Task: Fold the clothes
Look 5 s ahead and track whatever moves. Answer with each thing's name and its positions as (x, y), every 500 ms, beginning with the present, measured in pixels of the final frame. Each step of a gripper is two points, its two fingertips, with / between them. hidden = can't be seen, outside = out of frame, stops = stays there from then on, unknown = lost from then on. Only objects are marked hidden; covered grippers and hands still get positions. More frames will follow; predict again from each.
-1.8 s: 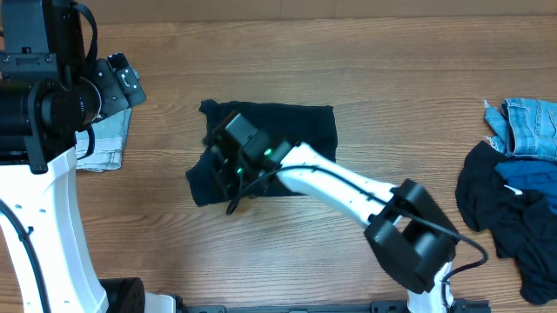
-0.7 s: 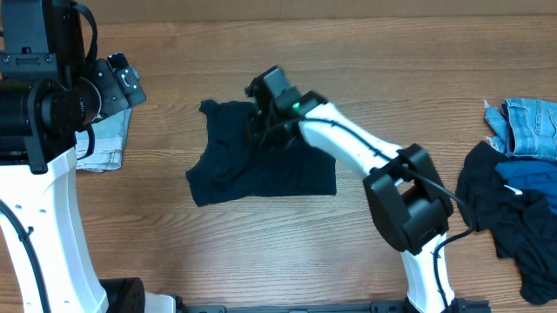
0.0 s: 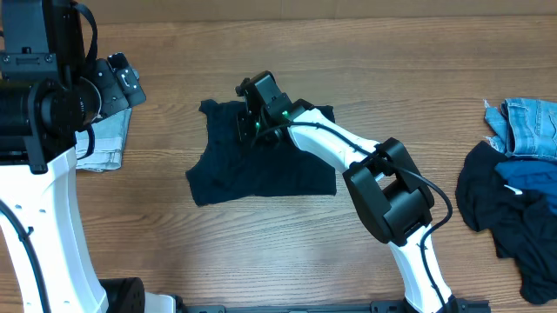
robot's left gripper: (62, 112)/(122, 85) (62, 112)/(122, 85) (62, 112)/(122, 85) (62, 112)/(122, 85) (62, 112)/(122, 85) (62, 112)/(122, 84) (62, 112)/(122, 85) (62, 112)/(122, 85) (184, 84)/(211, 81) (236, 113)/(243, 113) (232, 109)/(232, 109)
robot's right gripper: (238, 128)/(238, 128) (252, 121)/(274, 119) (245, 127)/(262, 126) (241, 114)/(242, 114) (211, 105)/(234, 102) (254, 113)/(271, 112) (226, 119)/(226, 119) (279, 126)/(279, 126) (306, 164)/(306, 164) stops

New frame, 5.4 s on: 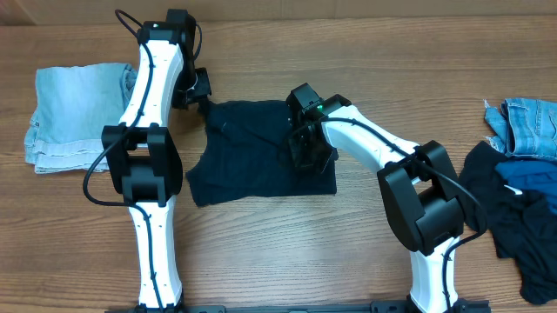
dark navy garment: (265, 151) (266, 152) (266, 153) (263, 156) (261, 159) (260, 161) (268, 153) (279, 147) stops
robot's left gripper: (187, 107)/(200, 104) (175, 100)/(191, 96) (117, 117)/(156, 104) (204, 186)/(231, 179) (209, 195)/(210, 195) (202, 199)/(206, 198) (198, 205)/(203, 203) (196, 191)/(197, 190) (242, 156)/(247, 154) (227, 164)/(231, 163) (227, 119)/(237, 117)
robot's right gripper: (308, 165)/(308, 165) (309, 165)/(311, 165) (304, 140)/(315, 138) (306, 131)/(306, 131) (309, 141)/(309, 141) (313, 136)/(313, 136) (306, 129)/(306, 129) (327, 128)/(328, 128) (321, 132)/(321, 132) (336, 127)/(336, 127) (336, 113)/(338, 114)

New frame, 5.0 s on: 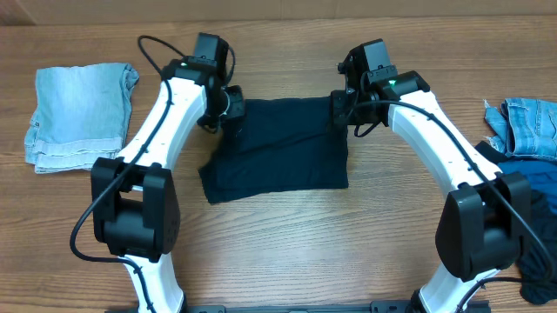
dark navy garment: (280, 148) (281, 148) (283, 149) (284, 150) (284, 150) (284, 148) (286, 145) (288, 142) stops
robot's left gripper: (227, 119)/(237, 117) (250, 121)/(260, 120) (207, 99)/(222, 96) (239, 114)/(241, 114) (237, 146)/(249, 145) (236, 193)/(241, 192) (237, 182)/(241, 181) (247, 159)/(250, 159) (233, 176)/(233, 176) (245, 156)/(245, 156) (239, 165)/(239, 165)
robot's right gripper: (336, 113)/(338, 114) (328, 166)/(328, 166) (334, 167)/(334, 167) (334, 130)/(334, 130) (331, 124)/(333, 124) (318, 127)/(318, 127) (337, 120)/(337, 120) (311, 113)/(311, 113) (337, 99)/(337, 99) (308, 111)/(308, 111) (312, 104)/(312, 104)

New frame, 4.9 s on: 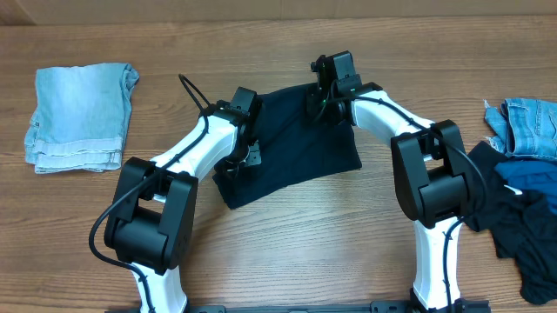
dark navy garment: (288, 140) (288, 140) (289, 141) (289, 141) (289, 142) (289, 142) (289, 142) (289, 142) (289, 142) (289, 142) (299, 144)
robot's left gripper: (239, 167)/(239, 167) (244, 109)/(253, 108) (230, 116)/(235, 115) (201, 66)/(205, 65) (100, 119)/(157, 91) stops
robot's right gripper: (310, 102)/(310, 102) (332, 129)/(332, 129) (338, 159)/(338, 159) (345, 127)/(352, 128) (355, 123)/(374, 125) (328, 134)/(345, 135) (348, 122)/(367, 127) (329, 129)/(347, 131) (348, 128)/(365, 133) (341, 130)/(354, 139) (347, 148)/(347, 148)

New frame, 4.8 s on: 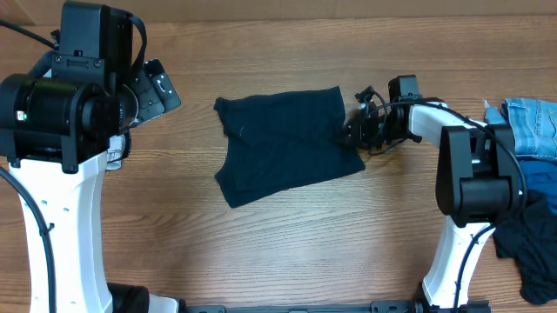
dark navy garment: (289, 142) (319, 149) (332, 150) (332, 151) (332, 151) (324, 151) (304, 151) (285, 151) (283, 151) stops
robot's left gripper: (101, 118)/(158, 91) (101, 118)/(158, 91) (101, 118)/(158, 91) (110, 108)/(165, 79) (313, 126)/(328, 125) (325, 136)/(338, 133) (296, 116)/(307, 113) (223, 67)/(237, 61) (212, 63)/(235, 54) (261, 86)/(261, 86) (274, 117)/(277, 116)
robot's right gripper: (335, 141)/(337, 142) (380, 144)/(381, 144) (392, 138)/(393, 138) (388, 146)/(388, 146) (389, 149)/(389, 149) (376, 151)/(377, 151) (331, 143)/(333, 143) (290, 135)/(292, 134) (250, 164)/(271, 154) (319, 147)/(320, 147) (313, 171)/(313, 171)

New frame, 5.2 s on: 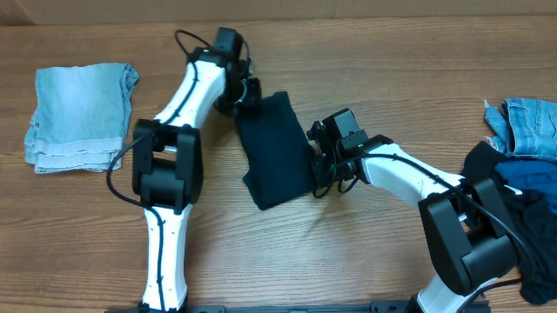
dark navy garment: (278, 150) (281, 154) (281, 154) (282, 153) (284, 151) (284, 151) (281, 153) (265, 148) (249, 143) (241, 140) (244, 139)
robot's left gripper: (255, 109)/(258, 108) (230, 67)/(236, 66) (263, 137)/(263, 137) (215, 68)/(221, 66) (100, 79)/(134, 69) (256, 177)/(256, 177) (275, 192)/(275, 192) (221, 175)/(221, 175) (222, 177)/(222, 177) (223, 176)/(223, 176) (252, 190)/(252, 190)
robot's right gripper: (316, 174)/(317, 174) (318, 160)/(320, 160) (307, 186)/(307, 186) (312, 185)/(316, 184) (320, 118)/(352, 115) (361, 140)/(361, 140) (360, 137)/(360, 137) (312, 101)/(312, 101) (273, 113)/(273, 113) (268, 75)/(268, 75) (330, 77)/(330, 77)

